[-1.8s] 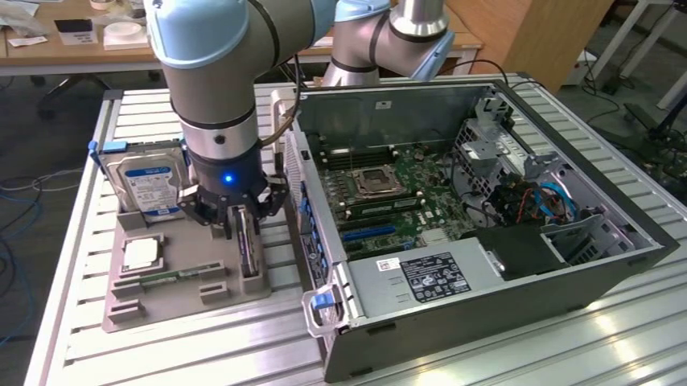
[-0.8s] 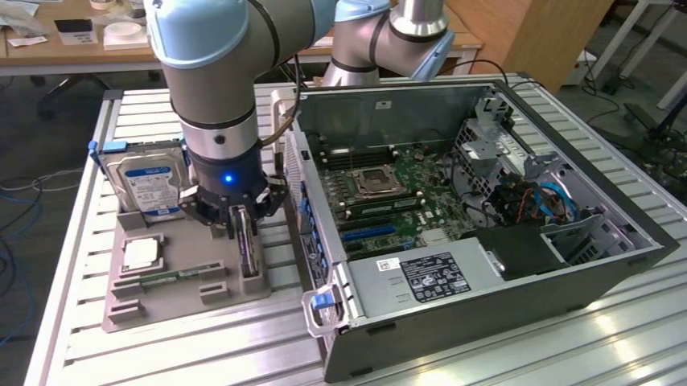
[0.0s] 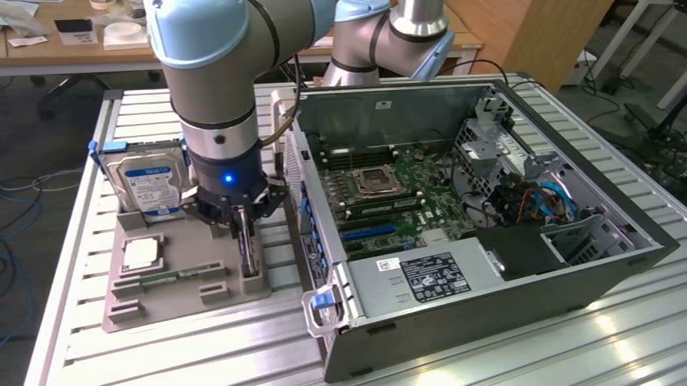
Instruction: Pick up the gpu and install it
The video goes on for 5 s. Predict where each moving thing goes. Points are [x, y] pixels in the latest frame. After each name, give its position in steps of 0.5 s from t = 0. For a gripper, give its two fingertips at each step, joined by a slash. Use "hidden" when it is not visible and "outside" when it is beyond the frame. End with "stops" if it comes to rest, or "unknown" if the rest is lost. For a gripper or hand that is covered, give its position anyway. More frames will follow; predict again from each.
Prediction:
graphics card: [244, 229] [243, 229] [243, 229] [243, 229] [243, 229] [243, 229] [242, 228] [242, 226] [239, 215] [237, 203] [235, 192]
black two-finger gripper: [235, 238]/[252, 236] [236, 238]/[252, 236] [236, 238]/[251, 236] [236, 238]/[251, 236] [236, 238]/[251, 236] [236, 238]/[251, 236] [236, 237]/[251, 235] [235, 233]/[250, 231] [233, 221]/[249, 219] [229, 206]/[247, 204] [227, 195]/[246, 193]

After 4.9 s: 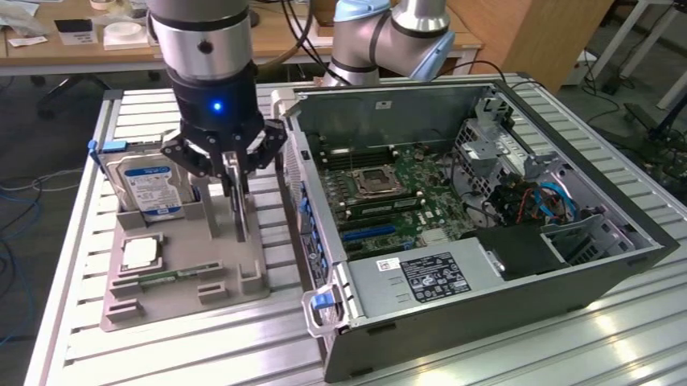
graphics card: [235, 194] [234, 186] [233, 178] [232, 172] [231, 167] [231, 162] [230, 157] [229, 151] [229, 143] [228, 137] [227, 133]
black two-finger gripper: [228, 196]/[246, 194] [226, 189]/[244, 186] [225, 181]/[243, 179] [223, 175]/[243, 173] [223, 171]/[242, 169] [222, 167]/[241, 164] [221, 162]/[241, 160] [221, 157]/[240, 155] [219, 149]/[239, 147] [218, 144]/[239, 142] [217, 140]/[238, 138]

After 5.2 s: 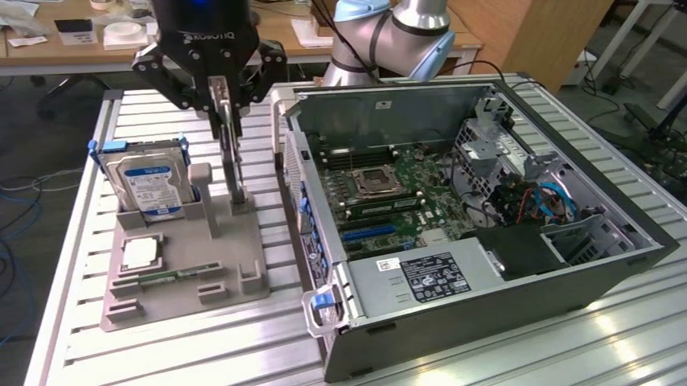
graphics card: [227, 132] [227, 131] [229, 130] [233, 130] [236, 129] [239, 128] [241, 127] [244, 127] [248, 126] [252, 125] [260, 124]
black two-finger gripper: [217, 139]/[237, 137] [217, 139]/[237, 136] [219, 138]/[240, 136] [223, 137]/[244, 135] [226, 136]/[246, 134] [228, 135]/[249, 133] [231, 133]/[251, 131] [233, 132]/[254, 130] [237, 131]/[257, 129] [240, 131]/[261, 129] [249, 130]/[269, 128]

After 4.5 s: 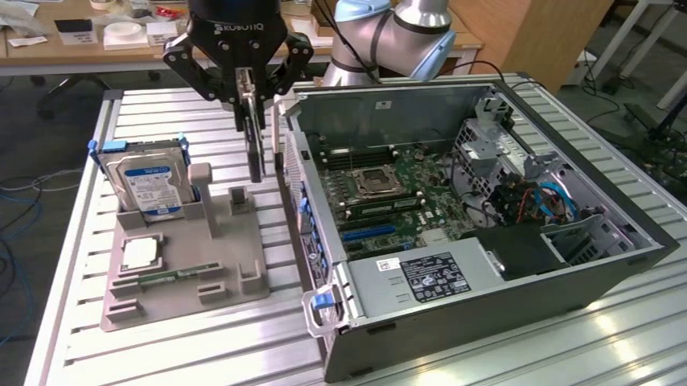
graphics card: [252, 125] [260, 124] [268, 123] [275, 123] [283, 122] [290, 122] [298, 121] [306, 120] [314, 119] [321, 119] [328, 118]
black two-finger gripper: [240, 131]/[261, 129] [249, 130]/[269, 128] [257, 130]/[276, 128] [265, 129]/[284, 127] [273, 128]/[292, 126] [281, 127]/[300, 125] [288, 126]/[308, 124] [296, 125]/[315, 122] [303, 124]/[323, 121] [310, 123]/[330, 120] [317, 122]/[337, 119]

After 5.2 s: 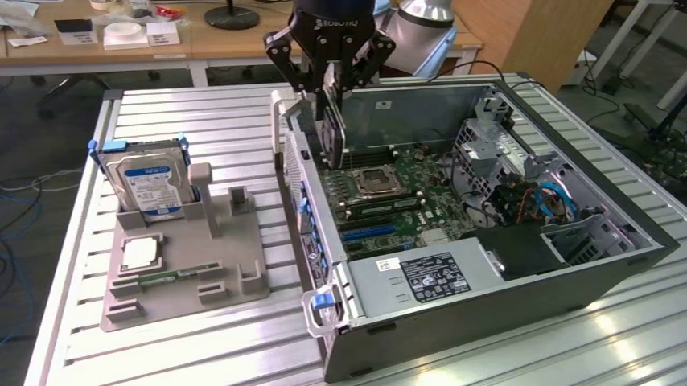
graphics card: [331, 118] [340, 117] [349, 116] [358, 115] [368, 113] [378, 112] [386, 110] [394, 109] [401, 108] [408, 108] [416, 106]
black two-finger gripper: [320, 121]/[339, 119] [329, 120]/[348, 118] [339, 118]/[358, 116] [348, 117]/[367, 115] [358, 115]/[377, 113] [368, 114]/[387, 112] [377, 112]/[396, 110] [386, 110]/[404, 108] [393, 109]/[411, 107] [400, 108]/[418, 106] [409, 106]/[426, 104]

